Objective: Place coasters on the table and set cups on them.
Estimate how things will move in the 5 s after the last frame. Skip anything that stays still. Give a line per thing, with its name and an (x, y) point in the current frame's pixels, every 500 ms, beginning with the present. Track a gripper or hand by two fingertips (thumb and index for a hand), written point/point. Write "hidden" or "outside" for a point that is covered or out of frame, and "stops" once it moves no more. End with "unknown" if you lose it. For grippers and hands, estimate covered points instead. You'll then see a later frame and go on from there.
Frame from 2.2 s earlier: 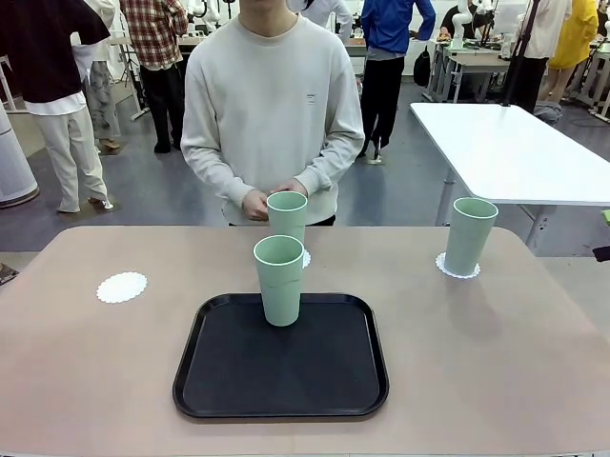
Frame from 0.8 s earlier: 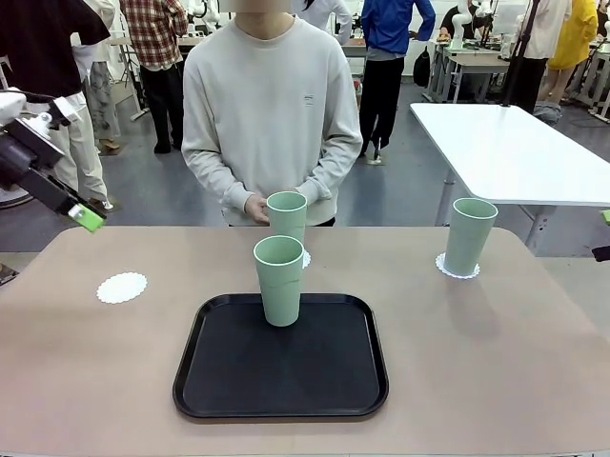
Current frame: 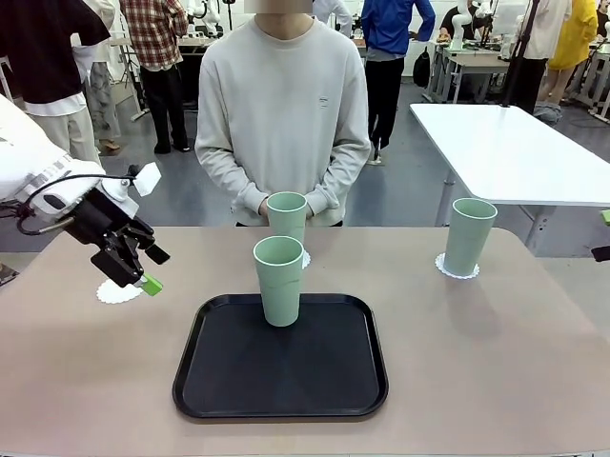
robot's left gripper: (157, 290)/(166, 261) (149, 284)/(159, 255) (168, 290)/(181, 260) (217, 283)/(235, 250) (212, 266)/(226, 238) (212, 264)/(226, 236) (220, 279)/(233, 251) (229, 295)/(241, 268) (253, 293)/(262, 266) (263, 300)/(273, 273) (276, 311)/(286, 284)

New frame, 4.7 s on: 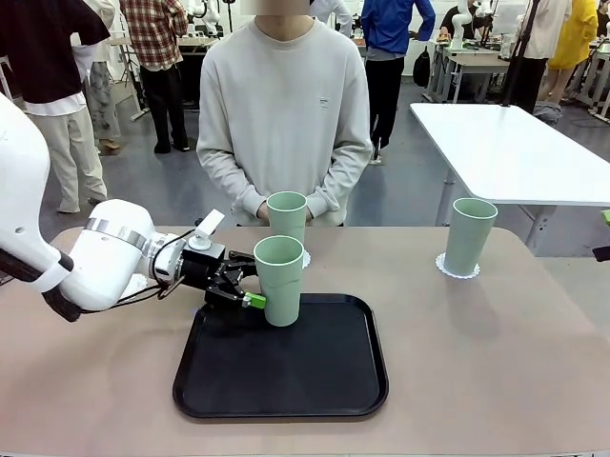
light green cup: (279, 280) (280, 279) (281, 278) (269, 268) (223, 217) (205, 193) (176, 191) (124, 185) (100, 189) (94, 199) (87, 209)
robot's left gripper: (267, 304)/(277, 277) (282, 315)/(292, 288) (296, 305)/(300, 294) (281, 309)/(290, 283) (236, 243)/(248, 215) (226, 237)/(239, 210) (186, 197)/(191, 175) (130, 199)/(133, 180) (110, 229)/(115, 211) (109, 232)/(115, 214) (111, 235)/(121, 214)

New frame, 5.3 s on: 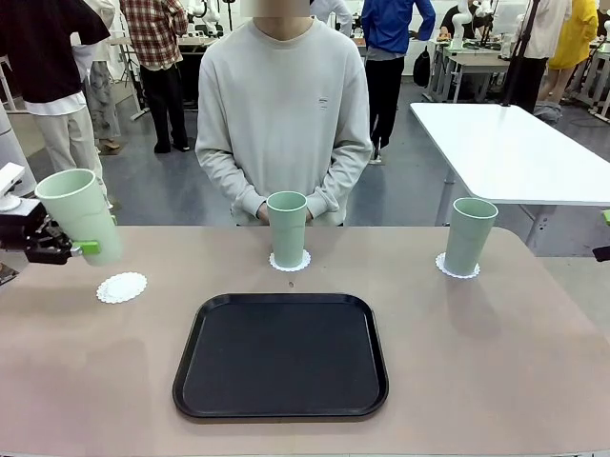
light green cup: (81, 216) (91, 232) (99, 245) (103, 249) (108, 253) stops
robot's left gripper: (100, 251)/(114, 226) (102, 265)/(116, 241) (113, 275)/(127, 254) (118, 277)/(132, 257) (120, 280)/(135, 260) (116, 280)/(133, 257) (114, 282)/(132, 259) (112, 283)/(130, 259) (104, 288)/(124, 263) (84, 291)/(104, 265) (47, 273)/(65, 244)

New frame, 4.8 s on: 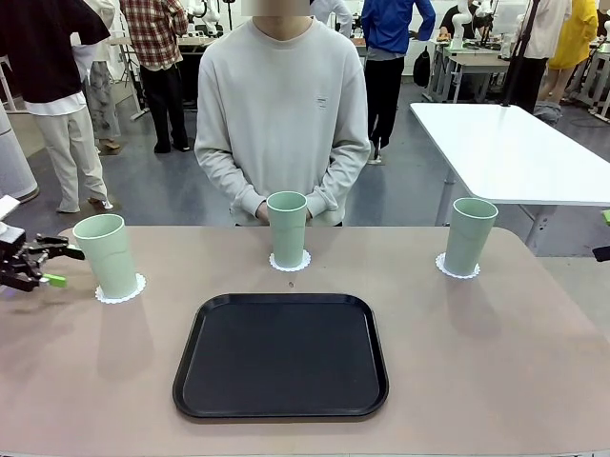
hand on the right: (291, 209)/(287, 222) (291, 209)/(287, 222) (290, 208)/(286, 221) (289, 208)/(286, 221) (288, 207)/(285, 221) (285, 205)/(282, 219) (277, 203)/(276, 218) (269, 201)/(272, 217) (271, 202)/(273, 218) (277, 204)/(276, 219) (279, 204)/(277, 219)
robot's left gripper: (65, 281)/(84, 255) (21, 269)/(38, 234) outside/(16, 238) outside outside outside outside outside outside outside outside

